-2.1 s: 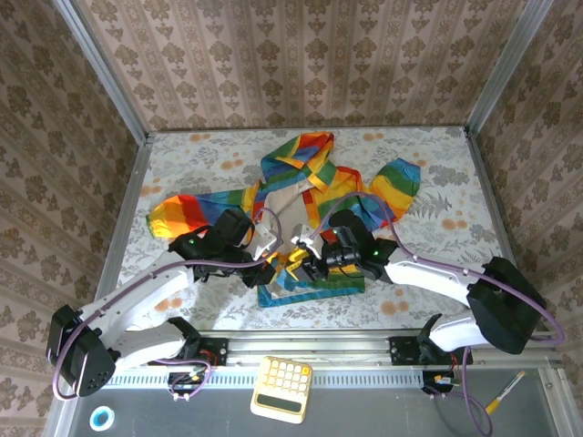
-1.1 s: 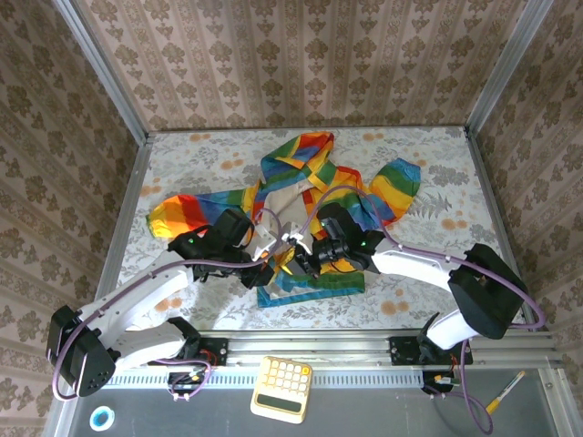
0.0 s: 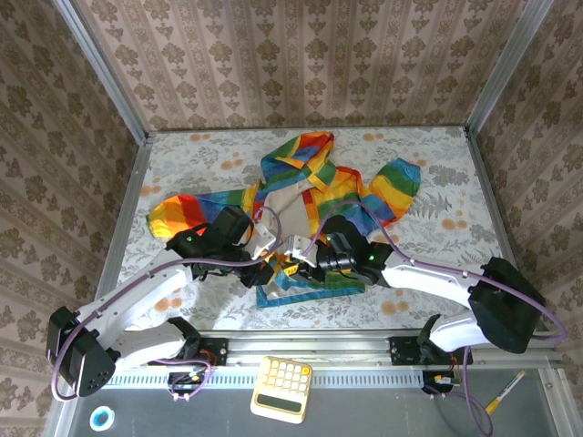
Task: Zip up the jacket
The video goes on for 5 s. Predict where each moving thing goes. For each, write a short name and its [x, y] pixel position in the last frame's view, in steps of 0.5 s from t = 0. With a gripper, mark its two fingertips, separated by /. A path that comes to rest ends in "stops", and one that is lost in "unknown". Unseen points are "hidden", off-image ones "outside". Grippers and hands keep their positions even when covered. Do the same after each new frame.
robot's left gripper: [273, 276]/[273, 276] [270, 277]/[270, 277] [270, 277]/[270, 277] [269, 276]/[269, 277] [262, 275]/[262, 275] [268, 261]/[268, 261] [265, 258]/[265, 259] stops
robot's right gripper: [285, 271]/[286, 261] [282, 268]/[283, 263] [282, 266]/[282, 263] [279, 269]/[280, 256] [276, 262]/[277, 259] [288, 270]/[290, 263] [290, 263]/[292, 253] [280, 260]/[282, 247] [278, 252]/[278, 250] [280, 249]/[280, 249] [282, 243]/[282, 243]

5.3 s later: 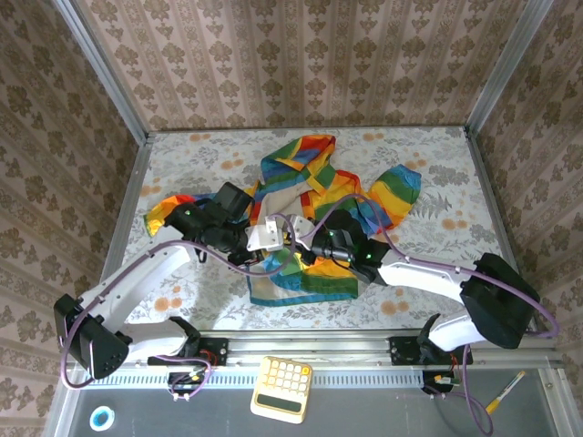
robot's left gripper: [262, 257]/[262, 257] [257, 257]/[257, 257] [251, 270]/[252, 271] [251, 271]/[251, 272] [259, 265]/[260, 265] [266, 307]/[266, 307] [267, 295]/[268, 295] [269, 296]/[269, 296] stops
robot's right gripper: [282, 235]/[282, 235] [282, 230]/[282, 230] [300, 217]/[300, 217] [285, 251]/[287, 240] [296, 257]/[301, 250] [316, 254]/[323, 251] [322, 240]/[329, 238] [283, 257]/[289, 254] [278, 260]/[285, 259] [276, 264]/[282, 263] [275, 263]/[282, 259]

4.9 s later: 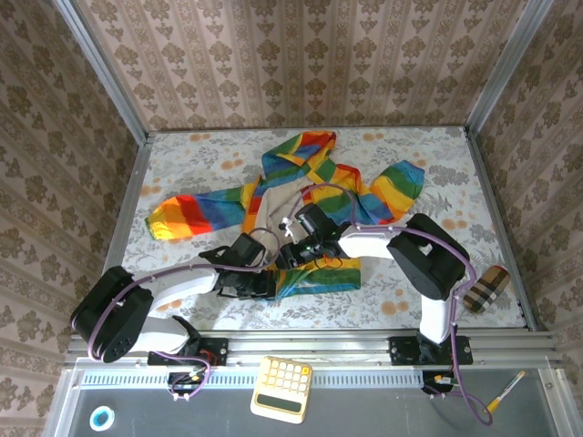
robot's left gripper: [273, 294]/[274, 294] [274, 293]/[274, 293] [273, 292]/[273, 292] [267, 289]/[267, 289] [266, 288]/[266, 288] [266, 288]/[266, 288] [265, 288]/[266, 288] [265, 288]/[266, 288] [265, 288]/[266, 288] [264, 286]/[264, 286] [264, 281]/[264, 281]
robot's right gripper: [275, 264]/[283, 260] [274, 264]/[282, 259] [274, 264]/[283, 257] [270, 264]/[277, 259] [269, 260]/[275, 254] [273, 260]/[278, 252] [275, 264]/[279, 256] [272, 263]/[275, 257] [275, 263]/[277, 261] [281, 258]/[281, 258] [278, 249]/[278, 249]

